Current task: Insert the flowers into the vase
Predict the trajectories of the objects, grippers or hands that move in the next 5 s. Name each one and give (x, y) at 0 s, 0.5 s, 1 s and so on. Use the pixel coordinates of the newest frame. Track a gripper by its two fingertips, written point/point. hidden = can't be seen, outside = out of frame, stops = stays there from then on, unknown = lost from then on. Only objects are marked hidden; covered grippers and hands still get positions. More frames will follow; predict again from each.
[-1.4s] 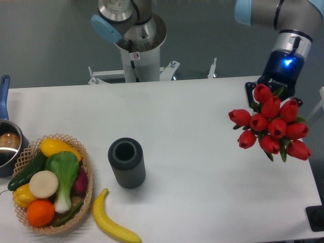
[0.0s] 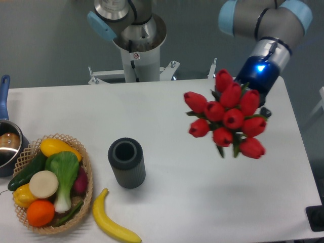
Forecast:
red tulip bouquet: (228, 116) (181, 107) (135, 99) (114, 102) (109, 111) (110, 123) (116, 132) (118, 137) (118, 141) (120, 146) (120, 149)
gripper: (224, 137)/(217, 133) (160, 139)/(154, 134) (130, 131)/(126, 126) (121, 133)/(117, 127) (113, 138)/(109, 133) (115, 145)/(111, 139) (122, 152)/(118, 147) (125, 154)/(121, 149) (125, 156)/(120, 149) (130, 159)/(120, 146) (147, 159)/(127, 135)

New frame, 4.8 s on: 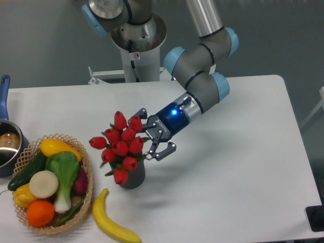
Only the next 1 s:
gripper: (139, 161)/(122, 140) (161, 154)/(139, 131) (207, 135)/(182, 120)

